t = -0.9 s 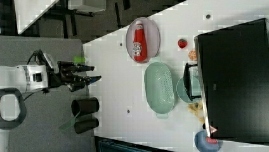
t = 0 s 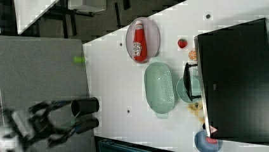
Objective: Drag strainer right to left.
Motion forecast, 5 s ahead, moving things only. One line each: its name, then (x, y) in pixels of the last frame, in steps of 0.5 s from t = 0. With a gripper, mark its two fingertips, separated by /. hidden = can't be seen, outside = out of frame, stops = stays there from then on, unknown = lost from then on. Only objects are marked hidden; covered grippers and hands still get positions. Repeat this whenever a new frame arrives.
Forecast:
green strainer: (160, 88) (160, 88) (160, 88) (158, 88) (154, 87) (148, 89) (142, 91) (134, 92) (124, 89) (119, 90) (115, 90)
robot gripper: (71, 102)/(82, 123) (102, 91)/(110, 110) (133, 80)/(138, 97) (149, 75)/(153, 91) (147, 77)/(150, 93) (142, 80)/(144, 95) (135, 82)/(137, 97) (128, 82)/(130, 97) (122, 79)/(122, 94) (118, 81)/(118, 95) (112, 82)/(113, 96)

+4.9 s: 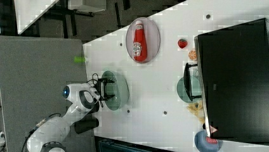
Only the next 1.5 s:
robot gripper: (115, 82)/(115, 95) (105, 84)/(105, 99) (95, 87)/(96, 102) (87, 89)/(87, 105)

